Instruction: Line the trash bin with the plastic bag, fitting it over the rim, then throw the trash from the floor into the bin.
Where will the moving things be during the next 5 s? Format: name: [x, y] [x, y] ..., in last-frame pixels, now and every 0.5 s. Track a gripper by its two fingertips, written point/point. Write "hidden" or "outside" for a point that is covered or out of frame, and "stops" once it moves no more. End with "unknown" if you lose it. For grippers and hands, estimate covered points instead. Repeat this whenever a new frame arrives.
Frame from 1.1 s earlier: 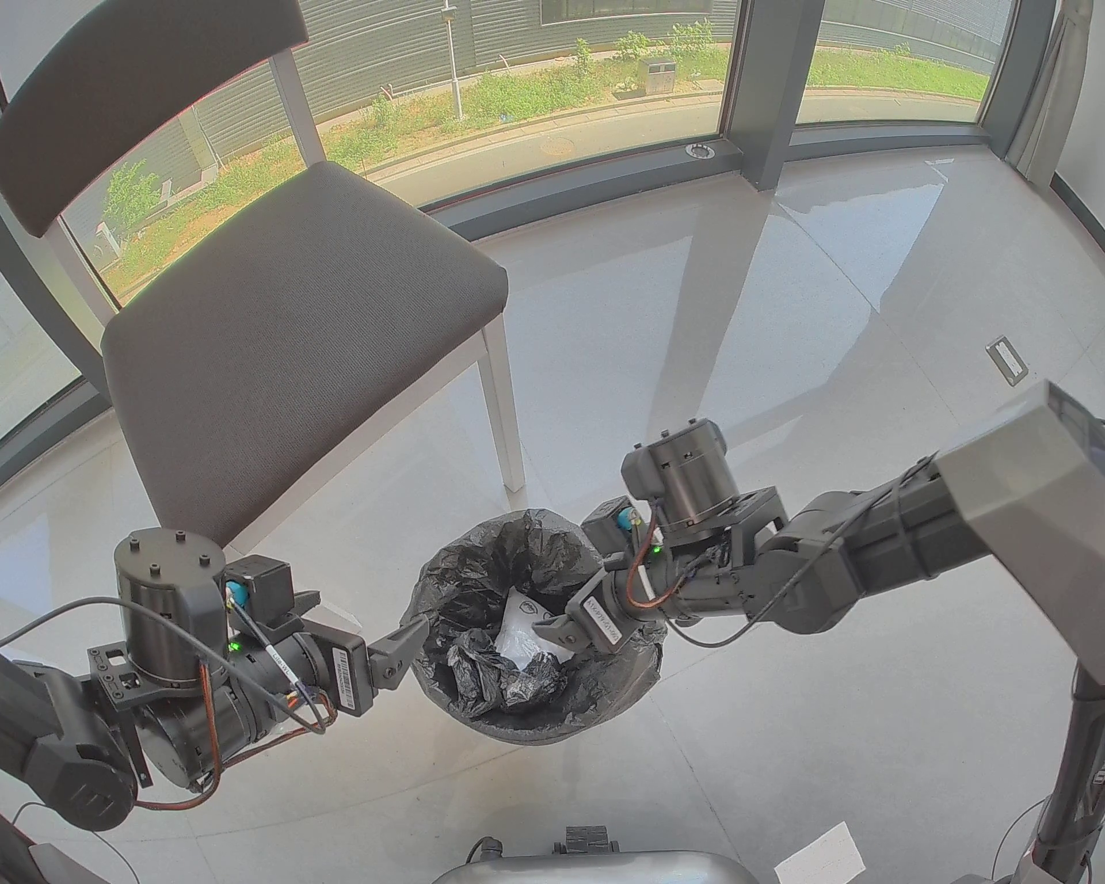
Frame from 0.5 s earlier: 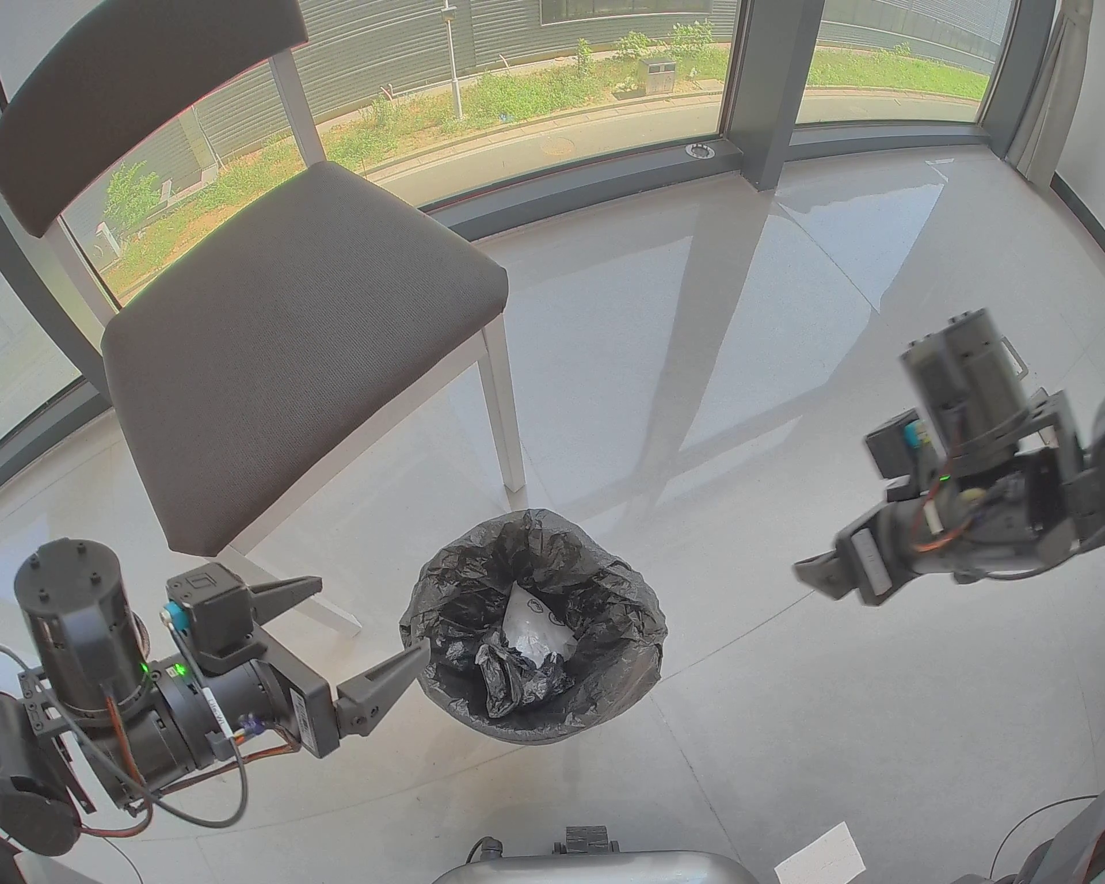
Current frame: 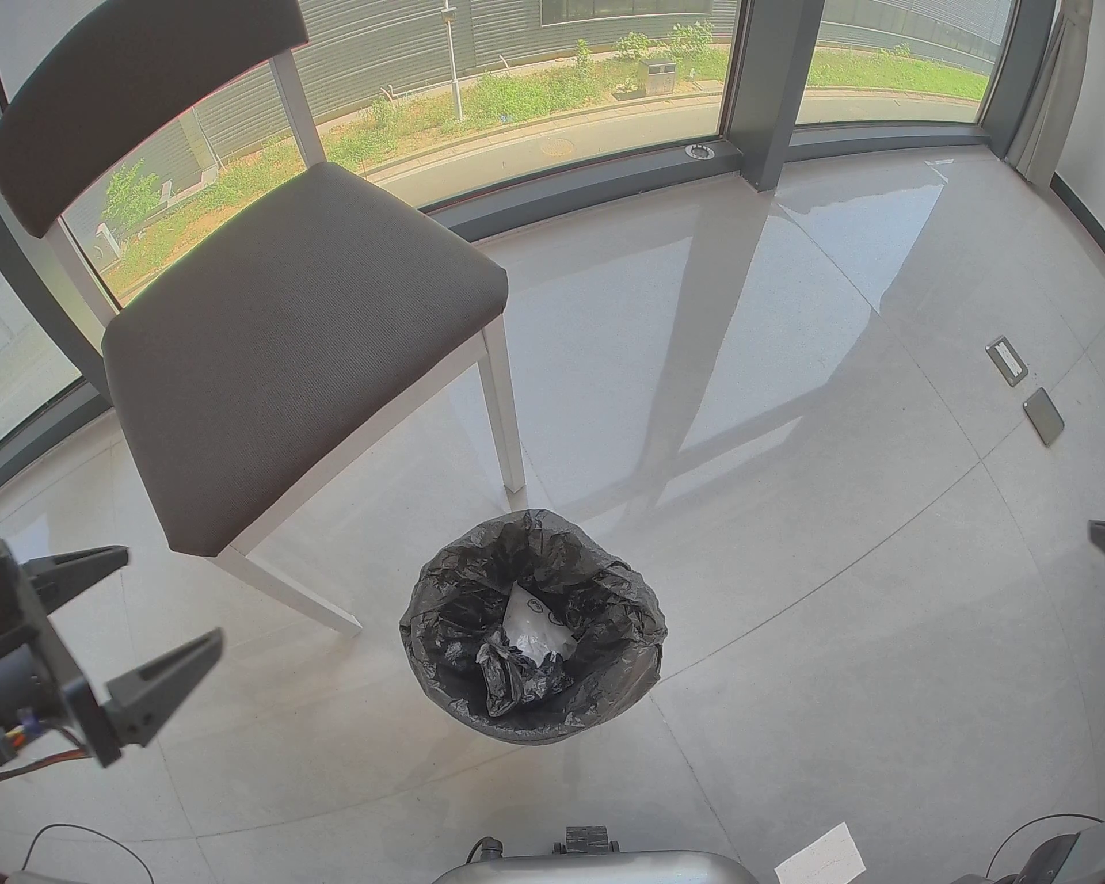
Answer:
robot's left gripper: [113, 557]/[204, 645] outside outside outside outside outside outside outside outside outside [40, 728]/[117, 777]
robot's right gripper: outside outside outside outside outside [1041, 744]/[1094, 701] [1049, 734]/outside stops

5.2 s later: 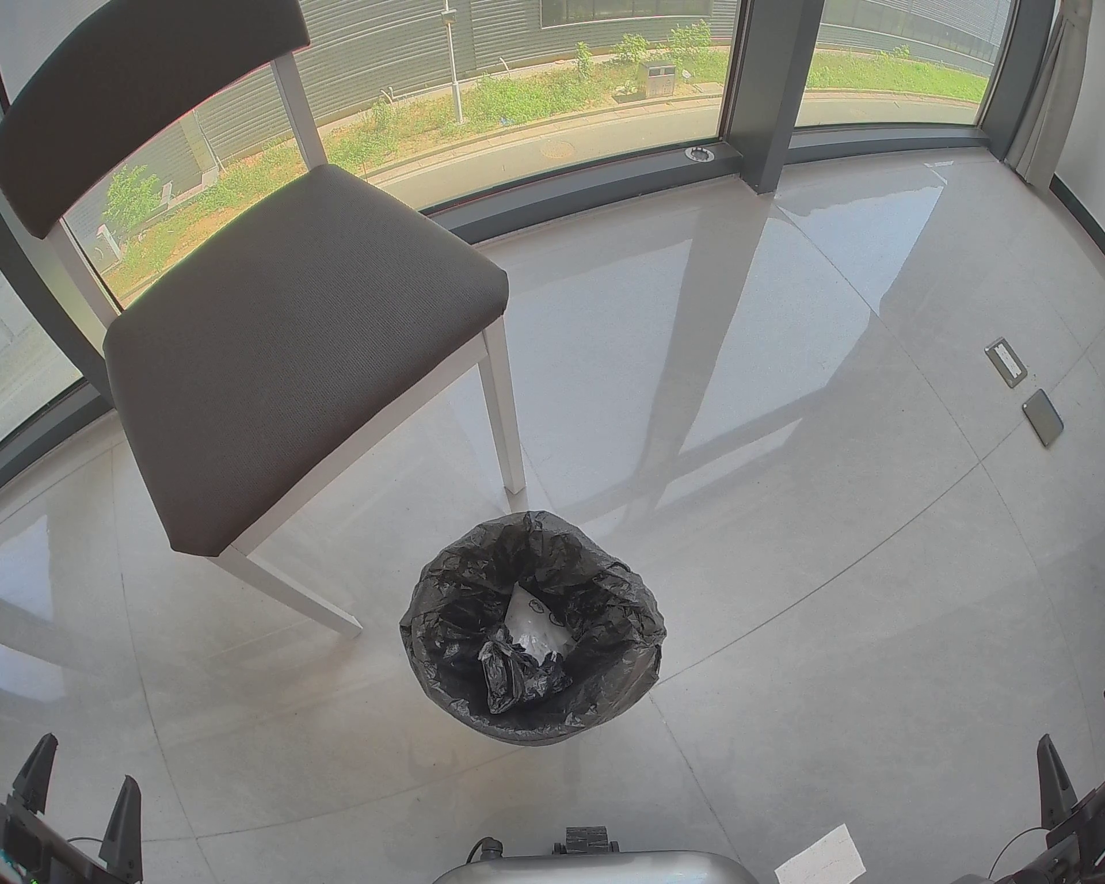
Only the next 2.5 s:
robot's right gripper: [1047, 736]/outside [1035, 750]/outside [1023, 772]/[1091, 693] [1054, 728]/outside [1031, 754]/[1095, 699] [1032, 752]/[1096, 698]

